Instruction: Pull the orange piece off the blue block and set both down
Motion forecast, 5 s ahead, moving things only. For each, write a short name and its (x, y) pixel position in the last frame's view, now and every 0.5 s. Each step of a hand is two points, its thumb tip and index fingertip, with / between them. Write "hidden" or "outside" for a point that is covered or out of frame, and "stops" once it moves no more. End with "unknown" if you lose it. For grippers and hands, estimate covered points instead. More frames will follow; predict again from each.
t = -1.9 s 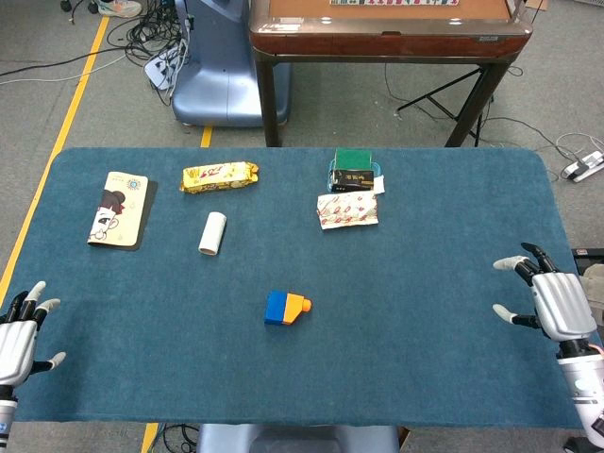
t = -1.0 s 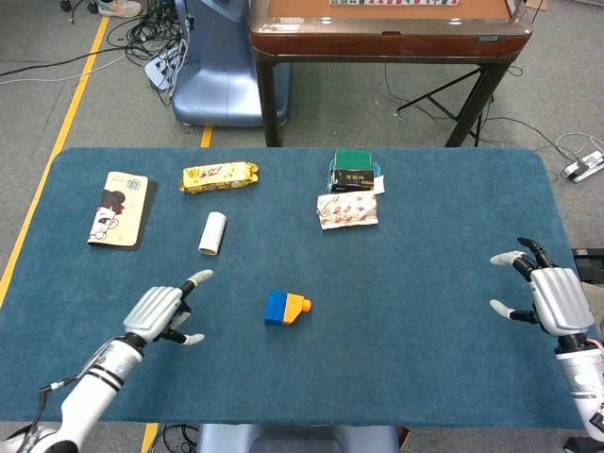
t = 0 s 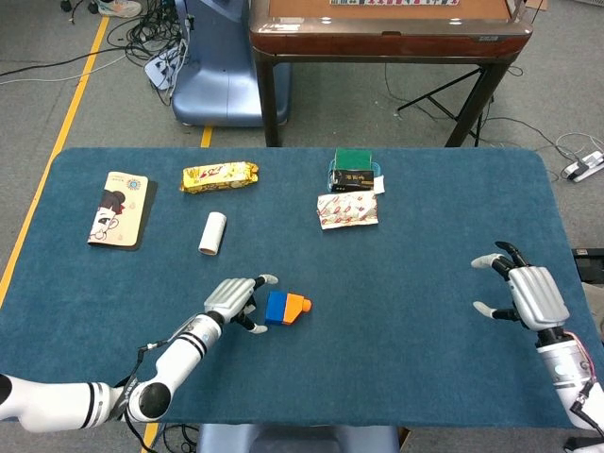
blue block: (276, 308) (276, 308) (275, 309) (271, 306) (262, 296) (252, 284) (250, 279) (254, 272) (256, 262) (260, 261) (262, 263)
orange piece: (296, 308) (296, 308) (297, 309) (294, 305) (284, 293) (274, 280) (272, 273) (277, 266) (277, 255) (281, 254) (284, 256)
left hand: (265, 328)/(277, 280) (269, 327)/(276, 289) (271, 327)/(276, 292) (270, 324)/(272, 289) (261, 314)/(260, 279) (252, 303)/(248, 268) (251, 298)/(245, 263) (256, 292)/(248, 256) (258, 282)/(250, 246) (262, 280)/(253, 244) (264, 282)/(255, 246)
right hand: (475, 304)/(473, 263) (470, 304)/(468, 263) (463, 302)/(459, 263) (449, 300)/(443, 261) (421, 296)/(413, 257) (380, 293)/(368, 254) (341, 287)/(326, 249) (313, 279)/(297, 246) (305, 264)/(292, 234) (308, 255)/(300, 229) (305, 257)/(299, 235)

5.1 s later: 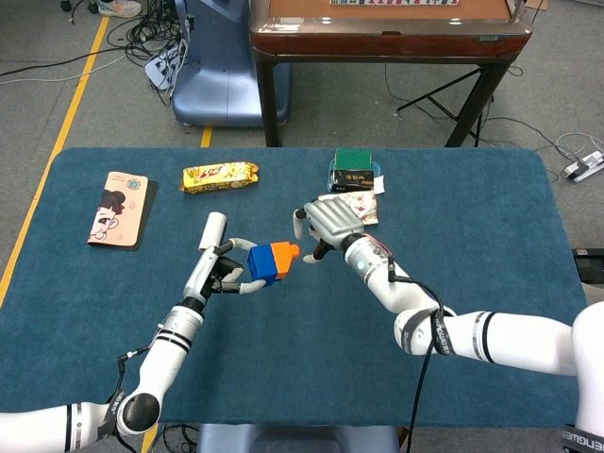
blue block: (262, 263) (261, 263) (261, 265) (262, 266) (261, 267) (259, 268) (255, 269) (255, 274) (256, 284) (246, 290) (244, 292)
orange piece: (284, 257) (281, 257) (283, 259) (284, 260) (282, 260) (282, 262) (290, 264) (312, 266) (315, 256) (290, 233) (280, 233)
left hand: (264, 282)/(256, 246) (261, 282)/(253, 246) (263, 284)/(255, 248) (265, 285)/(256, 249) (263, 285)/(254, 250) (261, 287)/(252, 251) (257, 286)/(248, 252) (256, 291)/(247, 257) (245, 297)/(238, 258) (206, 296)/(197, 242) (129, 316)/(118, 255)
right hand: (304, 259)/(298, 237) (295, 263)/(289, 242) (293, 264)/(286, 243) (293, 266)/(284, 245) (291, 266)/(285, 245) (291, 267)/(285, 247) (300, 268)/(295, 249) (323, 269)/(318, 250) (347, 267)/(338, 237) (373, 263)/(356, 204) (434, 277)/(424, 216)

